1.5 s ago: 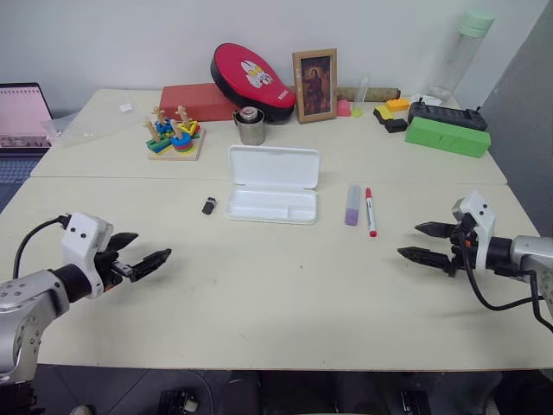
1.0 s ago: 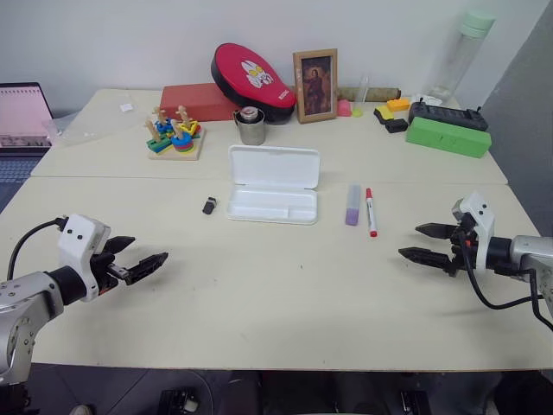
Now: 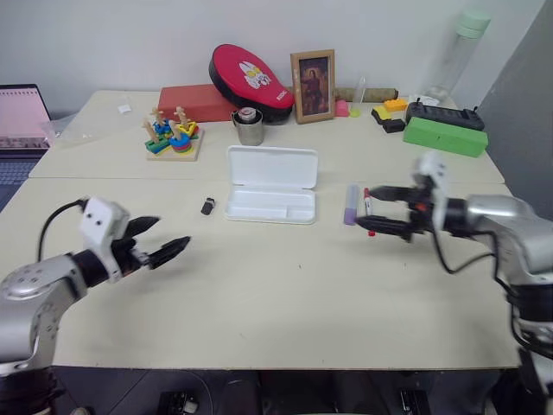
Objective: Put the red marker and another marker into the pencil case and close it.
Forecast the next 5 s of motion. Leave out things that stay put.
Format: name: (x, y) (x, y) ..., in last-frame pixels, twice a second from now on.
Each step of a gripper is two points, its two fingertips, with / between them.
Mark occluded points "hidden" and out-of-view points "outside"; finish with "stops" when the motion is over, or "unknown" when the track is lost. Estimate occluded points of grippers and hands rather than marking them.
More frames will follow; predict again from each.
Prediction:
white plastic pencil case: (273, 185) (274, 184) (275, 183) (275, 194) (270, 224) (268, 241) stops
red marker: (371, 212) hidden hidden hidden hidden (371, 212) (371, 212) (371, 212) (325, 215) (279, 218) (251, 238)
left gripper: (160, 218)/(191, 238) (197, 210)/(225, 233) (235, 201)/(259, 228) (243, 198)/(267, 227) (229, 210)/(254, 240) (237, 214)/(260, 246) (287, 201)/(308, 237) (329, 189)/(348, 228) (272, 207)/(295, 241) (214, 224)/(242, 254) (176, 228)/(209, 256)
right gripper: (368, 192)/(354, 220) (335, 202)/(326, 222) (303, 213)/(297, 223) (289, 228)/(286, 236) (289, 259)/(287, 267) (296, 267)/(296, 282) (344, 242)/(335, 254) (380, 224)/(368, 232) (342, 222)/(334, 231) (303, 220)/(299, 230) (275, 235)/(275, 245)

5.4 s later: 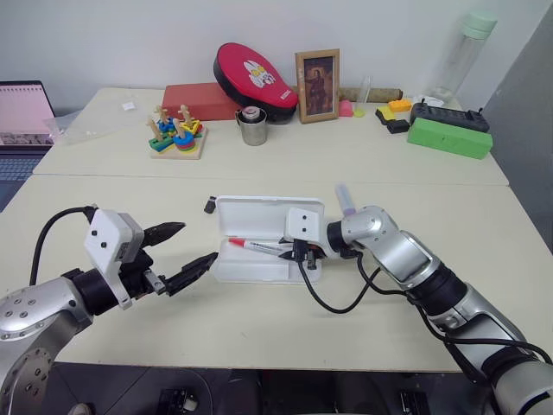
purple highlighter marker: (348, 205) (348, 205) (346, 204) (329, 208) (292, 220) (255, 232) (251, 263) (251, 271) stops
left gripper: (186, 224)/(219, 253) (233, 184)/(263, 215) (275, 159)/(302, 191) (271, 169)/(299, 200) (226, 209)/(255, 237) (181, 249)/(212, 274) (182, 240)/(214, 266) (159, 196)/(198, 216) (154, 185)/(191, 194) (188, 200)/(209, 206) (203, 203)/(213, 207)
right gripper: (278, 243)/(278, 255) (327, 178)/(308, 196) (353, 187)/(329, 200) (339, 213)/(326, 222) (304, 220)/(296, 233) (269, 226)/(266, 244) (263, 253)/(261, 270) (252, 220)/(245, 254) (257, 143)/(238, 183) (266, 119)/(243, 157) (269, 116)/(245, 153)

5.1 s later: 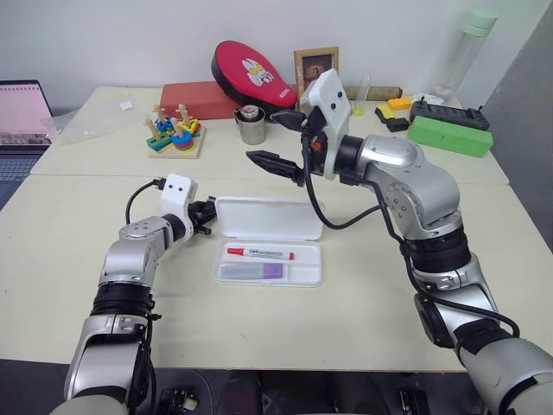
white plastic pencil case: (268, 241) (268, 241) (268, 241) (268, 241) (268, 241) (268, 241) (268, 241) (268, 241) (267, 251) (266, 260) (269, 261)
small black USB drive: (209, 206) (245, 224) (289, 248) (308, 270) (308, 270) (306, 271) (298, 273) (298, 273) hidden hidden hidden
left gripper: (205, 203)/(213, 207) (243, 221)/(248, 226) (289, 244)/(292, 252) (309, 265)/(311, 274) (308, 265)/(310, 274) (308, 263)/(309, 277) (320, 215)/(329, 255) (214, 186)/(245, 212) (202, 198)/(233, 224) (190, 209)/(220, 237) (190, 210)/(221, 231)
right gripper: (270, 116)/(245, 153) (304, 148)/(281, 184) (345, 186)/(326, 222) (365, 212)/(347, 248) (353, 237)/(342, 279) (353, 237)/(342, 280) (341, 203)/(330, 248) (301, 155)/(284, 176) (290, 201)/(281, 215) (280, 248)/(277, 255) (291, 228)/(290, 237)

